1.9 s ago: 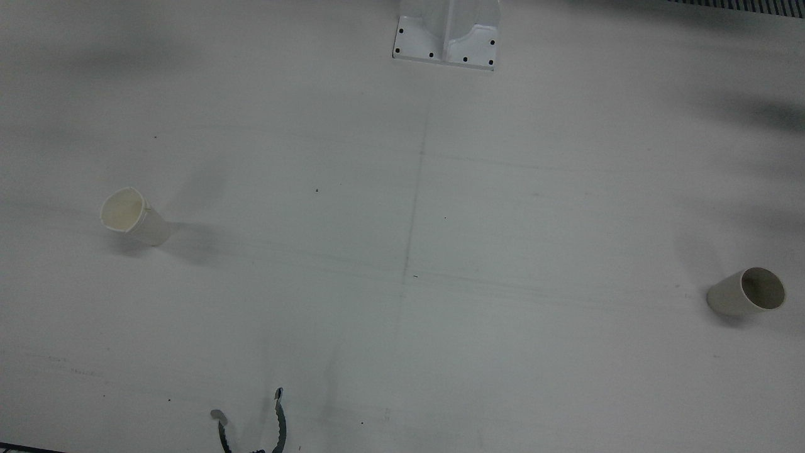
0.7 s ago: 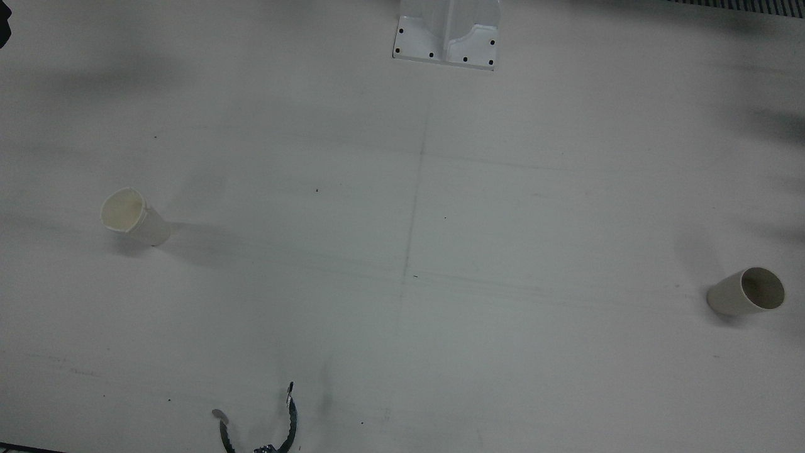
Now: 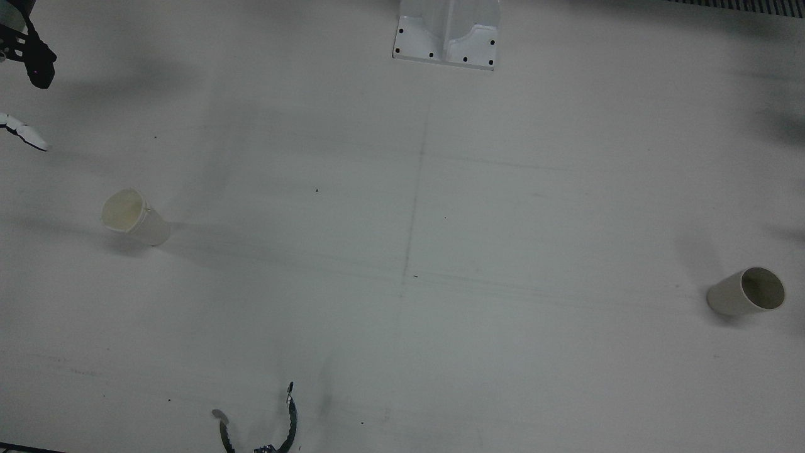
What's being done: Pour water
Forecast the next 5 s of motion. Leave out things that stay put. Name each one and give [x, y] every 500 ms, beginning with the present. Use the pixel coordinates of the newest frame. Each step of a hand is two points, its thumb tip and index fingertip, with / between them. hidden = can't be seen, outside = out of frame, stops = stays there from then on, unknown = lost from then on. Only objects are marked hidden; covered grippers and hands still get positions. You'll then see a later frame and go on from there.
left robot hand: [45, 148]/[0, 237] [48, 153]/[0, 241] [52, 156]/[0, 244] [56, 160]/[0, 248] [59, 165]/[0, 252] [62, 170]/[0, 257] [65, 173]/[0, 260] [68, 175]/[0, 262] stops
right robot hand: outside outside outside outside outside outside outside outside [752, 249]/[786, 375] [744, 247]/[775, 370] [736, 247]/[766, 368]

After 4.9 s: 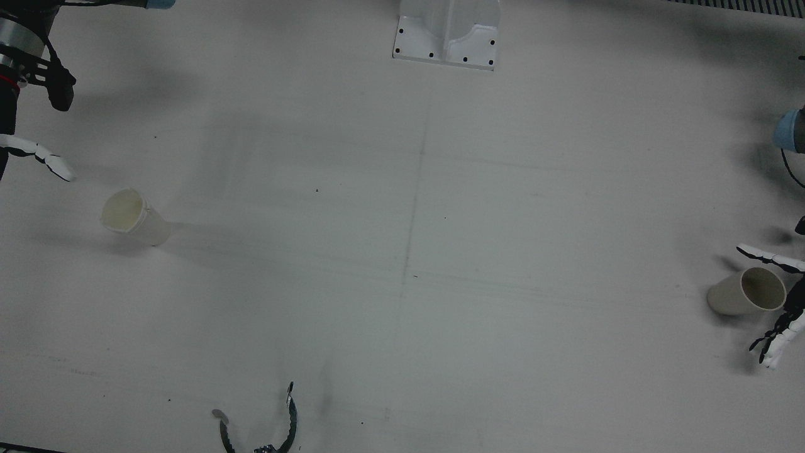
grey-beige cup: [746, 292] [746, 292] [746, 293] [746, 293] [747, 292] [747, 292] [747, 292] [753, 288] [760, 284] [763, 283] [769, 280]
right robot hand: [737, 247]/[767, 367] [731, 250]/[762, 370] [726, 253]/[757, 372] [723, 255]/[754, 373] [726, 253]/[756, 372] [726, 254]/[750, 361] [725, 259]/[735, 341] [727, 256]/[726, 321] [729, 250]/[725, 309] [732, 247]/[729, 305] [738, 243]/[737, 297]

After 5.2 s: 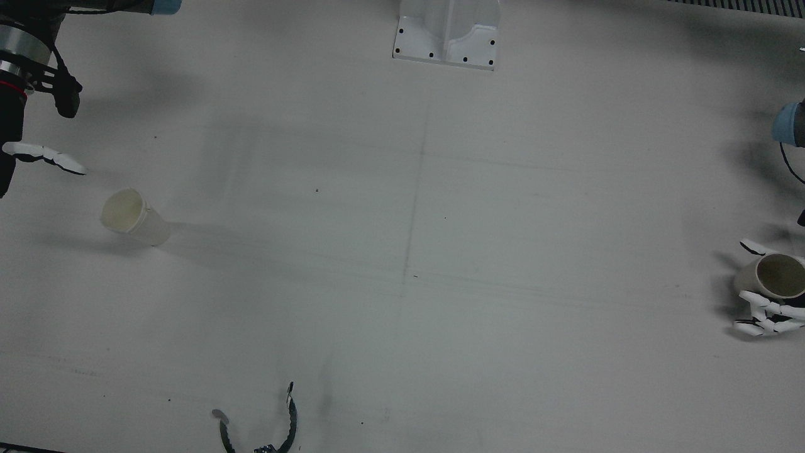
grey-beige cup: [771, 278] [777, 277] [783, 277] [790, 279] [795, 276] [801, 273] [804, 270] [804, 267] [804, 264] stops
left robot hand: [85, 171]/[0, 277] [85, 174]/[0, 277] [86, 179]/[0, 279] [91, 194]/[2, 287] [107, 189]/[13, 286] [124, 184]/[24, 285] [133, 185]/[30, 285] [135, 191]/[33, 287] [138, 198]/[36, 289] [143, 194]/[47, 280] [148, 187]/[60, 268]
right robot hand: [741, 242]/[741, 293] [752, 240]/[757, 294] [762, 240]/[773, 295] [763, 255]/[783, 295] [769, 253]/[790, 293] [775, 250]/[797, 291] [780, 246]/[801, 288] [784, 240]/[803, 285] [788, 235]/[804, 282] stops

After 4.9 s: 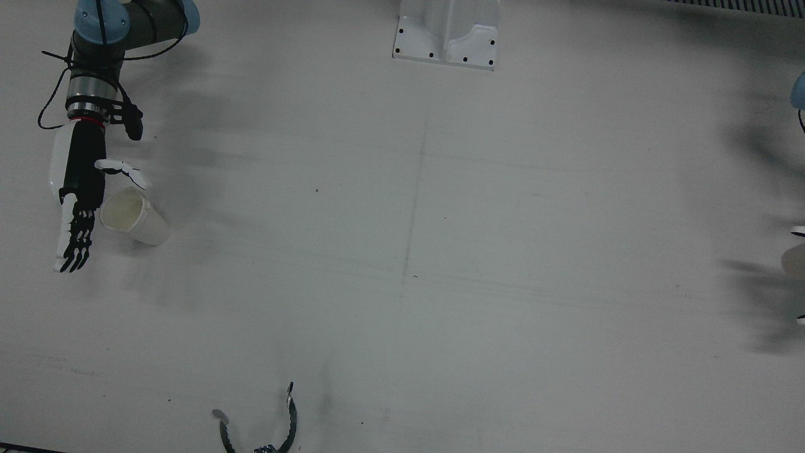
left robot hand: [147, 187]/[58, 269] [150, 186]/[67, 265] [154, 184]/[76, 261] [157, 183]/[85, 257] [151, 188]/[82, 259] [145, 194]/[79, 261] [151, 196]/[82, 265] [156, 195]/[85, 267] [159, 196]/[92, 267] [159, 201]/[105, 263] [159, 206]/[119, 260]

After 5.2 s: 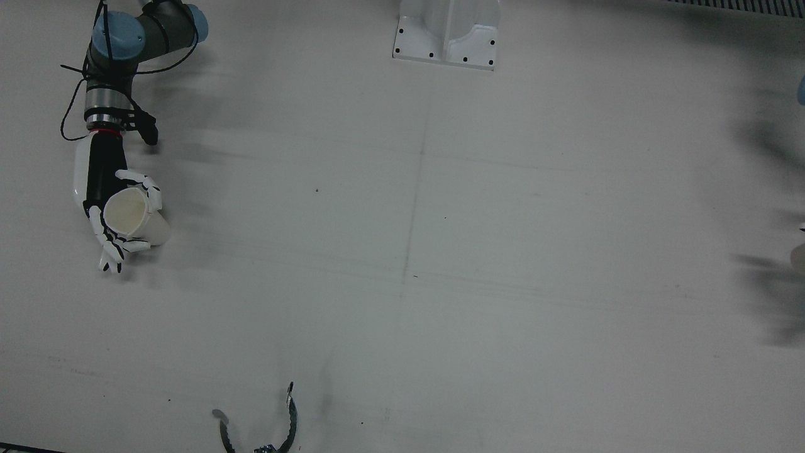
white paper cup: [136, 216] [121, 207] [107, 198] [92, 188] [133, 172] [179, 155] [246, 117] [321, 64] [318, 79] [305, 96] [253, 120]
grey-beige cup: [804, 258] [762, 258] [719, 257] [675, 257] [583, 225] [487, 190] [417, 164] [412, 159] [404, 148] [391, 133] [435, 169]
left robot hand: [159, 209]/[125, 258] [149, 204]/[114, 253] [139, 199]/[103, 248] [129, 194]/[93, 243] [170, 183]/[140, 231] [215, 172]/[193, 217] [273, 129]/[275, 174] [332, 58]/[373, 108] [334, 71]/[373, 125] [323, 92]/[354, 147] [268, 122]/[270, 180]
right robot hand: [800, 226]/[804, 276] [750, 226]/[754, 274] [700, 225]/[702, 271] [650, 224]/[651, 269] [575, 199]/[557, 235] [497, 172]/[459, 197] [441, 152]/[389, 169] [436, 147]/[384, 164] [428, 137]/[375, 154] [415, 123]/[362, 139] [451, 154]/[405, 173]

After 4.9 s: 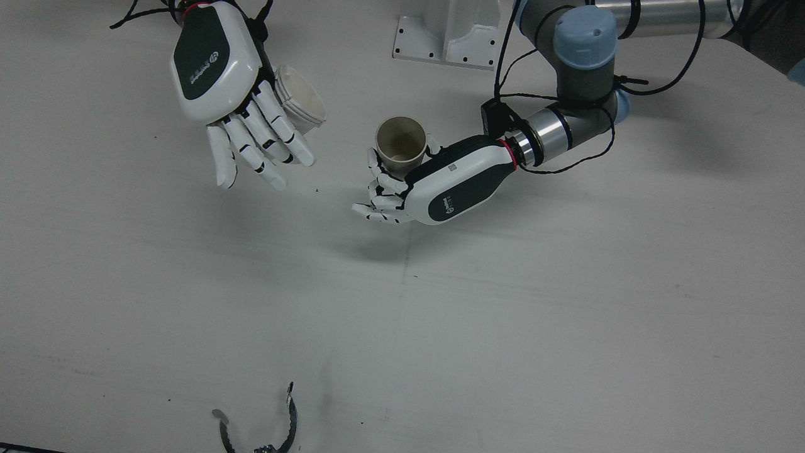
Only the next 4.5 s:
white paper cup: [288, 104] [151, 166] [114, 192] [99, 209] [98, 216] [103, 216] [105, 216] [107, 216] [108, 216] [96, 212]
grey-beige cup: [401, 147] [533, 231] [645, 270] [753, 298] [794, 308] [799, 309] [794, 310] [790, 311] stops
left robot hand: [298, 104]/[312, 162] [184, 173]/[150, 230] [149, 199]/[111, 253] [132, 215]/[101, 266] [131, 220]/[101, 271] [136, 220]/[105, 272] [139, 220]/[106, 272] [141, 219]/[108, 272] [141, 218]/[107, 271] [126, 213]/[90, 263]
right robot hand: [426, 136]/[371, 150] [523, 205]/[500, 240] [622, 238]/[620, 283] [721, 262]/[737, 315] [759, 273]/[780, 326] [768, 274]/[787, 330] [779, 266]/[793, 341] [790, 259]/[800, 352] [800, 253]/[804, 361] outside

